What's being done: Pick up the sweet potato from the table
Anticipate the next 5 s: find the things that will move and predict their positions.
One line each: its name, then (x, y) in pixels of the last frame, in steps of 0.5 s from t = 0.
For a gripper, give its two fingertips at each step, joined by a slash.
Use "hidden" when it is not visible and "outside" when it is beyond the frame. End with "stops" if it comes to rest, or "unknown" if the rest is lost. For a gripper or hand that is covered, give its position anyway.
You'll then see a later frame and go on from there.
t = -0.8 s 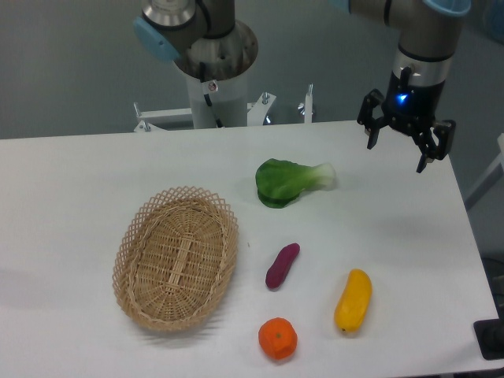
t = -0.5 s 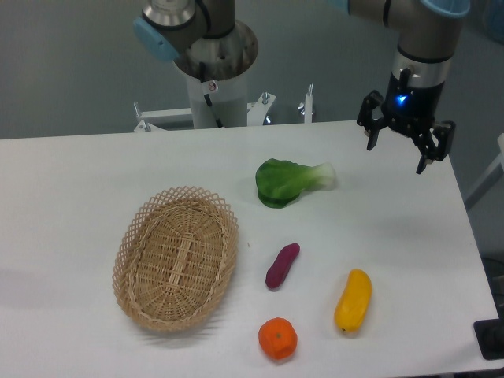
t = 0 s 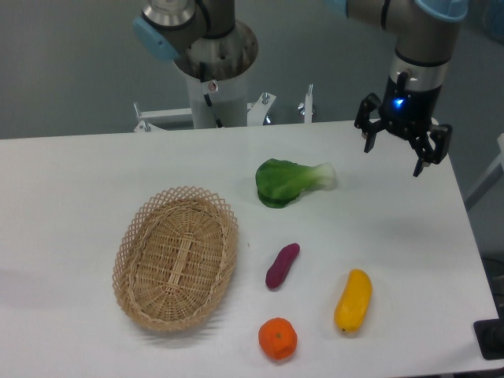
purple sweet potato: (282, 265) (282, 265) (282, 265) (282, 265) (282, 265) (282, 265) (285, 267) (291, 270) (297, 273) (320, 251) (347, 213)
gripper: (414, 173)/(369, 151) (398, 185)/(353, 164) (367, 226)/(320, 208) (328, 262)/(286, 243) (309, 263)/(272, 245) (296, 265)/(260, 246) (294, 272)/(264, 256) (288, 271)/(275, 264) (302, 277)/(289, 270) (325, 256)/(309, 249) (363, 213)/(345, 205)

